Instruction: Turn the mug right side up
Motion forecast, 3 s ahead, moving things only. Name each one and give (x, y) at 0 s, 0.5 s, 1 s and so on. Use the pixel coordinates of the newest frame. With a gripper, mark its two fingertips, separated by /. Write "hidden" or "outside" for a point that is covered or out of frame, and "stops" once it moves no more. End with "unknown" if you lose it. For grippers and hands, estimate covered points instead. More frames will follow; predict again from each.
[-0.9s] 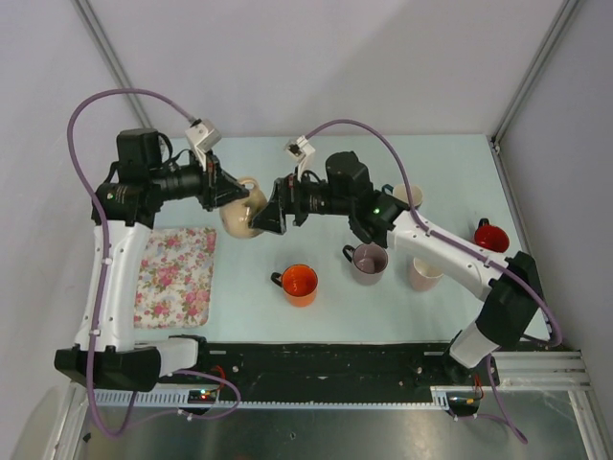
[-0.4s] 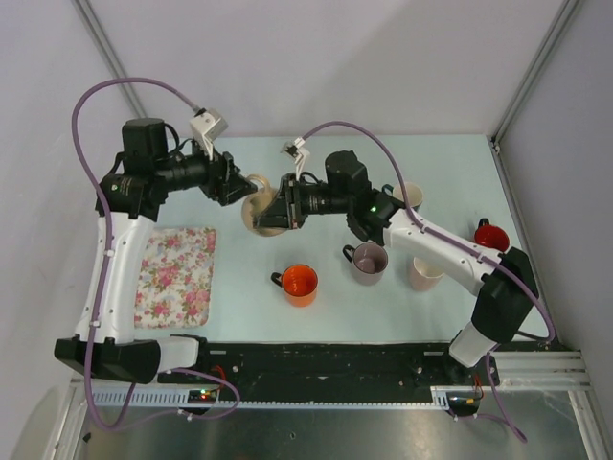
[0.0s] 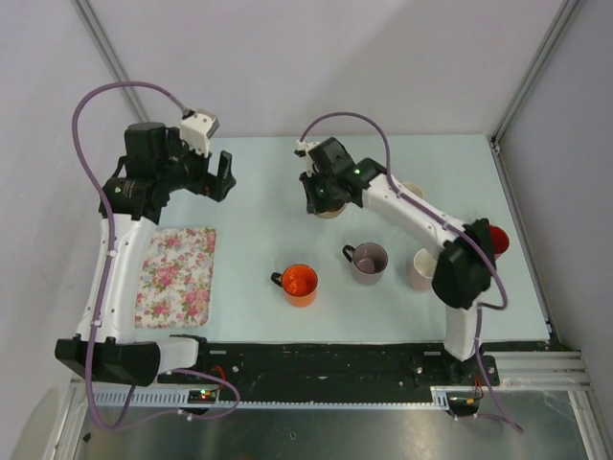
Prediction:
beige mug: (328, 199) (330, 212) stops
robot's left gripper: (203, 165)/(235, 181) (200, 198)/(230, 214) (203, 201)/(233, 217) (213, 211)/(241, 225) (212, 227)/(241, 241) (195, 237)/(228, 242) (186, 240)/(220, 238)
robot's right gripper: (311, 211)/(313, 210) (321, 229)/(323, 227) (314, 227)/(326, 220) (330, 184)/(361, 173) (424, 233)/(459, 238) (442, 248)/(475, 261) (442, 252)/(475, 266)

